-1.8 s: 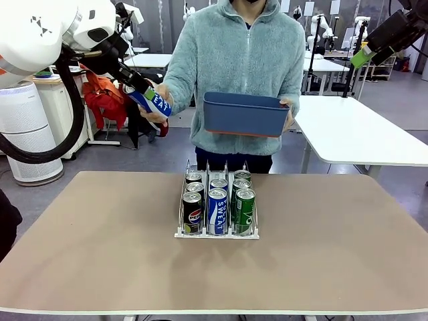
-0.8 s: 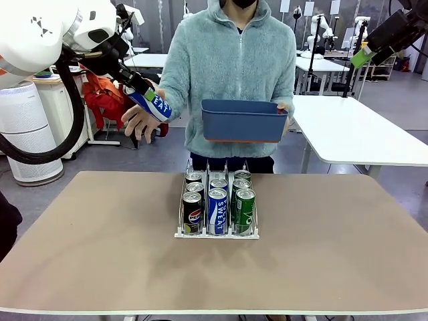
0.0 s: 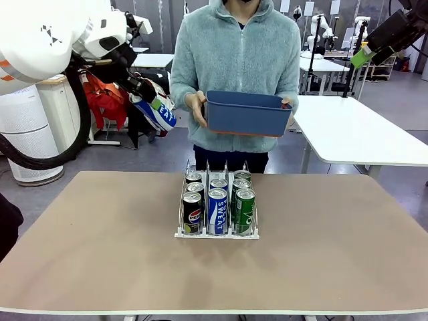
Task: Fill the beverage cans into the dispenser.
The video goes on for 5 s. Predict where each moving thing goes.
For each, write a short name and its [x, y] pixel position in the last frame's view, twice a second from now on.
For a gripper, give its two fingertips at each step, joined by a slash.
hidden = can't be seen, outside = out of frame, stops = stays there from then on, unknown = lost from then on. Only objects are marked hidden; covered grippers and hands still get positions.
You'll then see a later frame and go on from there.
blue Pocari Sweat can: [154, 111] [168, 132] [178, 147] [184, 156] [194, 173] [205, 189] [208, 196] [211, 202] [215, 210] stops
robot's left gripper: [158, 105]/[146, 99] [173, 129]/[160, 124] [185, 141]/[172, 134] [186, 144]/[173, 137] [203, 168]/[189, 158] [213, 189]/[201, 176] [216, 196]/[205, 183] [217, 199]/[205, 186] [222, 209]/[211, 195] stops

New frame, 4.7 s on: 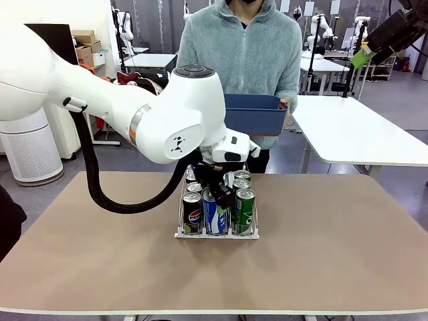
blue Pocari Sweat can: [215, 211] [217, 207] [217, 201] [217, 202] [218, 208] stops
robot's left gripper: [221, 211]/[210, 198] [223, 207]/[212, 196] [222, 199]/[211, 189] [223, 201]/[212, 190] [227, 208]/[216, 197] [227, 210]/[216, 200] [229, 211]/[213, 196] [229, 201]/[210, 184] [228, 194]/[208, 176] stops

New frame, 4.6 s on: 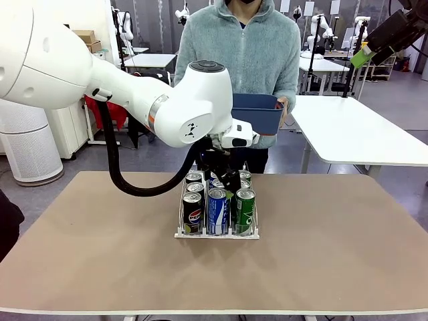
robot's left gripper: [229, 196]/[209, 178] [229, 195]/[209, 178] [221, 177]/[200, 161] [189, 126]/[168, 113] [164, 69]/[143, 57] [156, 37]/[133, 28] stops

